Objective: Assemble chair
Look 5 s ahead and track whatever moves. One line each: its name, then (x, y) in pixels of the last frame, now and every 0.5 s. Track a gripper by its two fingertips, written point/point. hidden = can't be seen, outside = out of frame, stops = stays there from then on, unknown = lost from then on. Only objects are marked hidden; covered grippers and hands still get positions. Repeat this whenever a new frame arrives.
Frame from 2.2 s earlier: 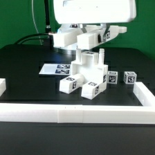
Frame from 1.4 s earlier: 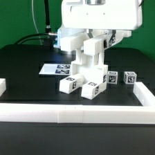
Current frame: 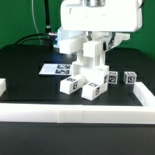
white chair backrest: (93, 44) (97, 46) (92, 51) (86, 56) (81, 62) stops
white chair seat with two legs: (86, 77) (91, 78) (86, 79) (82, 81) (77, 83) stops
gripper: (94, 49)/(104, 49) (100, 51)/(110, 52) (95, 56)/(105, 56) (87, 57)/(98, 57) (81, 56)/(105, 57) (80, 56)/(106, 57) (98, 38)/(125, 37) (129, 36)/outside (130, 41)/outside (132, 47)/outside (125, 47)/(149, 45)

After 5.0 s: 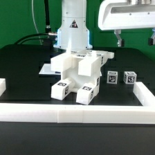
white chair backrest: (81, 62) (81, 62) (81, 62) (81, 62) (81, 62) (76, 64) (72, 66) (69, 67) (67, 67) stops
white chair seat with two legs: (77, 83) (77, 83) (77, 83) (77, 83) (77, 83) (72, 86) (67, 89) (64, 90) (62, 90) stops
gripper: (125, 47)/(149, 45) (124, 49)/(148, 48) (124, 51)/(146, 51) (118, 54)/(140, 55) (108, 57)/(128, 57) (100, 58)/(121, 58) (99, 61)/(121, 61) (98, 62)/(120, 63) (104, 61)/(126, 61) (124, 61)/(145, 61) (126, 64)/(147, 63)

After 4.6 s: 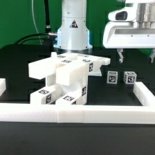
white cube nut with markers: (130, 78) (130, 78) (130, 78) (130, 78) (130, 78) (130, 78) (130, 73) (131, 53) (128, 49) (120, 39) (113, 35)
gripper: (125, 62)/(147, 62) (126, 64)/(147, 64) (124, 71)/(146, 71) (124, 74)/(146, 74) (125, 76)/(145, 76) (125, 77)/(141, 77) (126, 76)/(135, 76) (126, 51)/(136, 51) (125, 49)/(135, 49) (115, 37)/(126, 36) (104, 31)/(115, 31)

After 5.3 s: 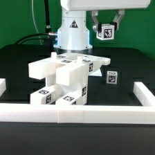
white cube nut with markers: (105, 32) (96, 38) (86, 44) (80, 49) (79, 52) (78, 53) (78, 53) (78, 53) (78, 53) (79, 54) (81, 54)
gripper: (100, 31)/(111, 30) (81, 36)/(92, 36) (76, 39)/(87, 39) (74, 47)/(85, 47) (74, 51)/(85, 50) (73, 51)/(83, 51) (73, 51)/(83, 51) (71, 51)/(84, 51) (71, 51)/(84, 52) (73, 51)/(84, 53) (76, 51)/(82, 53)

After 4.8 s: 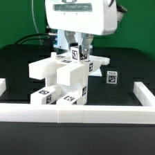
white chair backrest: (67, 67) (70, 68) (72, 68) (77, 68) (79, 68) stops
white chair seat with two legs: (62, 90) (64, 90) (66, 90) (68, 90) (70, 90) stops
white cube nut with markers: (80, 54) (83, 54) (84, 54) (87, 54) (88, 55) stops
gripper: (74, 51)/(83, 53) (79, 51)/(83, 53) (83, 51)/(83, 54) (88, 52)/(84, 54) (91, 52)/(83, 56) (90, 50)/(95, 55) (88, 51)/(107, 54) (84, 52)/(111, 53) (76, 54)/(105, 53) (71, 54)/(98, 52) (73, 54)/(96, 51)

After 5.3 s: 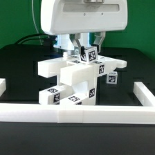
white chair backrest: (79, 68) (79, 68) (83, 69) (84, 69) (86, 69) stops
gripper: (81, 54)/(93, 52) (81, 53)/(93, 52) (82, 53)/(95, 53) (83, 53)/(95, 54) (86, 53)/(94, 54) (86, 53)/(94, 55) (83, 51)/(106, 53) (79, 52)/(109, 53) (79, 52)/(109, 52) (86, 53)/(111, 52) (88, 55)/(104, 53)

